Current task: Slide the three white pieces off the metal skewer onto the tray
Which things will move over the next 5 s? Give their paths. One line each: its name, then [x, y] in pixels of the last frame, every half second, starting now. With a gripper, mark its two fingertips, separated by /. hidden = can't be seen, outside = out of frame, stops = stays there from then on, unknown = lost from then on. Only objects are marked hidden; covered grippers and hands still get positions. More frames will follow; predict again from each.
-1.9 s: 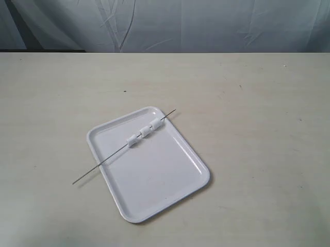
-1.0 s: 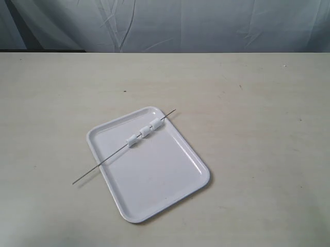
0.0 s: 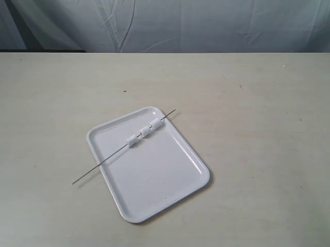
thin metal skewer: [124, 147] [124, 147] [124, 147] [124, 147] [124, 147] [124, 147] [124, 147] [123, 146] [118, 152] [114, 158] [111, 168]
white marshmallow piece: [156, 123] [156, 123] [156, 123] [156, 123] [156, 123] [156, 123] [156, 123] [154, 121] [148, 122] [143, 122] [140, 127]
white marshmallow piece: [145, 131] [145, 131] [145, 131] [145, 131] [145, 131] [145, 131] [145, 131] [143, 129] [139, 131] [134, 133] [131, 138]
white marshmallow piece: [133, 140] [133, 140] [133, 140] [133, 140] [133, 140] [133, 140] [133, 140] [131, 139] [127, 143] [123, 146] [121, 153]
robot's left gripper: outside outside outside [76, 93]/[76, 93] [76, 154]/[77, 155] [81, 165]/[89, 171] [88, 177]/[93, 182] [90, 179]/[90, 180] [92, 177]/[93, 177] [89, 196]/[90, 196] [86, 212]/[87, 212]
robot's right gripper: outside outside outside [308, 34]/[309, 35] [260, 93]/[261, 93] [245, 97]/[246, 98] [241, 96]/[242, 97] [241, 96]/[242, 96] [238, 102]/[239, 102] [202, 120]/[203, 120] [173, 120]/[189, 128]

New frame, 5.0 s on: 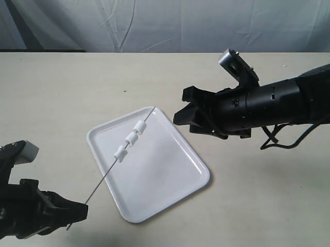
thin metal skewer: [111, 168] [114, 170] [116, 170] [117, 170] [117, 170] [114, 167] [112, 163] [109, 159] [110, 158] [110, 158] [107, 155]
white marshmallow piece: [140, 127] [145, 128] [148, 129] [148, 130] [146, 128] [144, 119] [141, 107] [139, 91] [148, 79] [153, 85] [148, 114]
white marshmallow piece: [131, 138] [136, 140] [139, 140] [140, 139] [139, 138] [135, 133] [131, 127] [126, 122] [127, 124] [127, 126] [123, 124]
white marshmallow piece: [121, 153] [125, 154] [127, 155] [129, 155] [128, 154] [125, 150] [122, 145] [118, 140] [118, 142] [117, 143] [114, 141]
robot's left gripper: [86, 212]/[87, 212] [89, 214]/[89, 214] [89, 215]/[90, 215] [90, 215]/[91, 215] [92, 216]/[93, 216] [92, 217]/[93, 217] [93, 214]/[93, 214] [93, 213]/[94, 213] [95, 222]/[95, 222] [81, 200]/[82, 200] [81, 197]/[82, 197]
robot's right gripper: [173, 120]/[189, 128] [156, 120]/[169, 131] [146, 119]/[158, 130] [147, 126]/[154, 133] [143, 124]/[147, 128] [140, 120]/[144, 123] [138, 104]/[142, 108] [137, 84]/[141, 87] [147, 63]/[152, 66] [152, 99]/[157, 101] [141, 140]/[155, 143]

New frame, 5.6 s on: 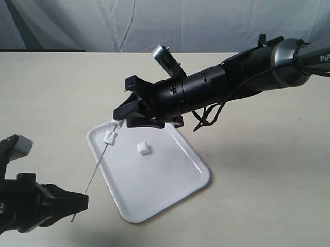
thin metal skewer: [104, 152] [109, 148] [109, 147] [106, 147] [103, 147] [101, 147] [102, 144] [104, 142] [104, 141] [102, 138] [100, 136]
white marshmallow piece: [143, 148] [143, 148] [143, 148] [140, 147] [137, 146] [135, 146] stops
white marshmallow piece: [118, 122] [124, 115] [124, 115] [135, 128] [147, 142] [159, 155] stops
white marshmallow piece: [110, 137] [117, 131] [117, 131] [113, 131] [109, 132] [105, 133] [106, 130] [107, 128] [107, 127] [105, 125] [103, 123]
robot's left gripper: [87, 202]/[88, 202] [94, 197]/[94, 197] [94, 197]/[94, 197] [92, 199]/[92, 199] [90, 214]/[91, 214] [87, 202]/[88, 202] [93, 200]/[93, 200] [95, 200]/[96, 200] [94, 199]/[94, 199] [93, 198]/[94, 198] [94, 194]/[94, 194]
robot's right gripper: [112, 116]/[125, 124] [115, 111]/[128, 119] [116, 112]/[124, 117] [116, 106]/[122, 110] [155, 45]/[160, 50] [134, 141]/[148, 144] [101, 128]/[113, 135] [96, 127]/[105, 132] [95, 121]/[103, 127] [97, 115]/[106, 121] [93, 122]/[102, 128]

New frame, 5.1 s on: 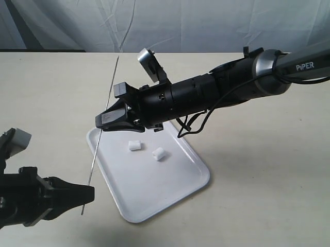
thin metal skewer: [100, 135] [101, 137] [103, 141] [104, 145] [99, 151] [101, 153] [107, 154] [113, 155] [110, 163] stops
white marshmallow piece: [103, 122] [105, 121] [115, 101] [136, 86] [158, 115] [161, 131] [153, 137] [144, 143] stops
robot's left gripper: [94, 194]/[94, 194] [93, 195]/[94, 195] [93, 202]/[94, 202] [94, 206]/[95, 206] [92, 207]/[93, 207] [98, 199]/[99, 199] [104, 196]/[105, 196] [103, 198]/[104, 198] [95, 207]/[107, 204] [98, 188]/[111, 186] [86, 151]/[92, 149]
robot's right gripper: [95, 123]/[101, 127] [96, 122]/[100, 125] [108, 100]/[113, 103] [127, 62]/[131, 66] [145, 65]/[149, 68] [147, 139]/[161, 137] [142, 124]/[157, 122] [139, 122]/[154, 120] [139, 122]/[154, 121] [137, 103]/[152, 102] [156, 90]/[175, 85]

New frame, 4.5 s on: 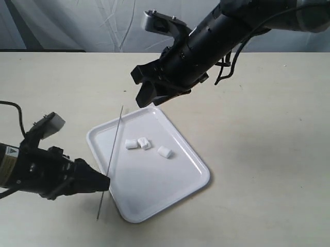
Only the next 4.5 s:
robot's left gripper: [98, 188]/[111, 186] [86, 151]/[92, 149] [3, 131]/[17, 171] outside outside outside outside stops
robot's right gripper: [137, 103]/[152, 102] [156, 90]/[175, 85] [262, 93]/[275, 73] [301, 161]/[311, 149] [287, 184]/[297, 171] outside outside outside stops

